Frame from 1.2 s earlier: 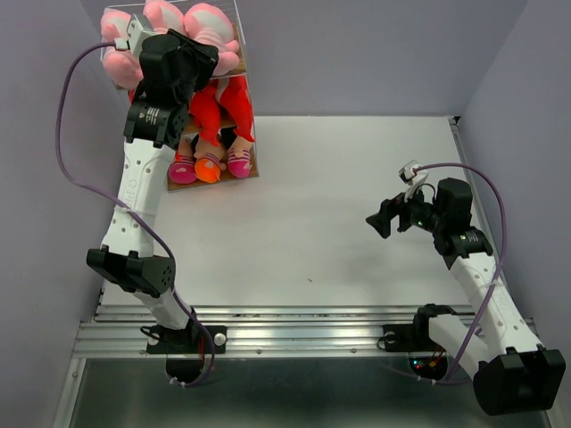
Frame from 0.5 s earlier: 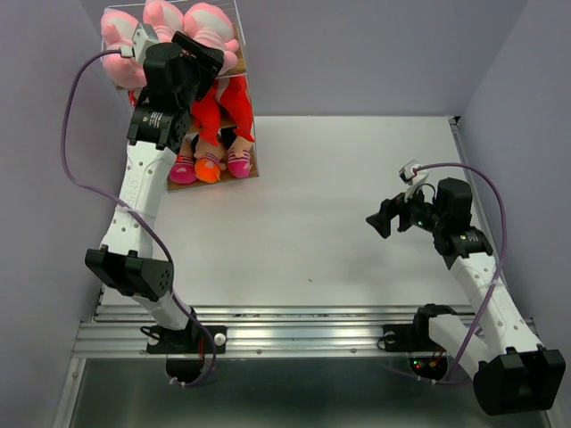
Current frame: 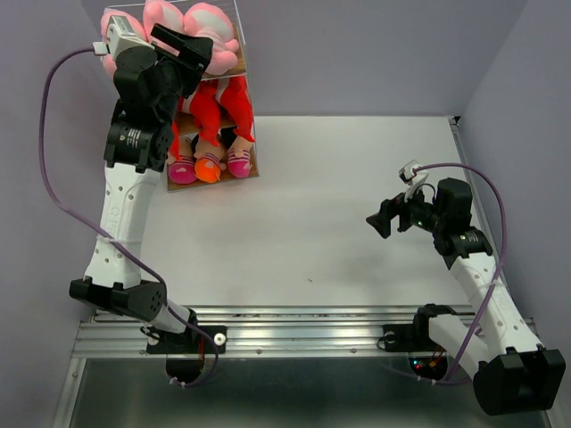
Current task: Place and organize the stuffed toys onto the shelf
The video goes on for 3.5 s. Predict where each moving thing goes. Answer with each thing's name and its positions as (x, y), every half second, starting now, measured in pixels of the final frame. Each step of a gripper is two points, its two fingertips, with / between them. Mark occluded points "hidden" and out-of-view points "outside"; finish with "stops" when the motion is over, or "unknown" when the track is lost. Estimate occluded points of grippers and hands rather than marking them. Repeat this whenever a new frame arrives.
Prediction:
robot's left gripper: (196, 62)/(209, 39) (163, 51)/(177, 37) (161, 32)/(170, 25) (163, 36)/(171, 29) (162, 36)/(177, 25) (155, 68)/(183, 54) (209, 175)/(234, 183) (241, 210)/(266, 221)
robot's right gripper: (367, 217)/(389, 201) (367, 218)/(389, 201) (367, 218)/(389, 201) (366, 218)/(388, 201) (366, 218)/(388, 201) (368, 217)/(391, 200) (379, 206)/(407, 196) (404, 183)/(437, 185)

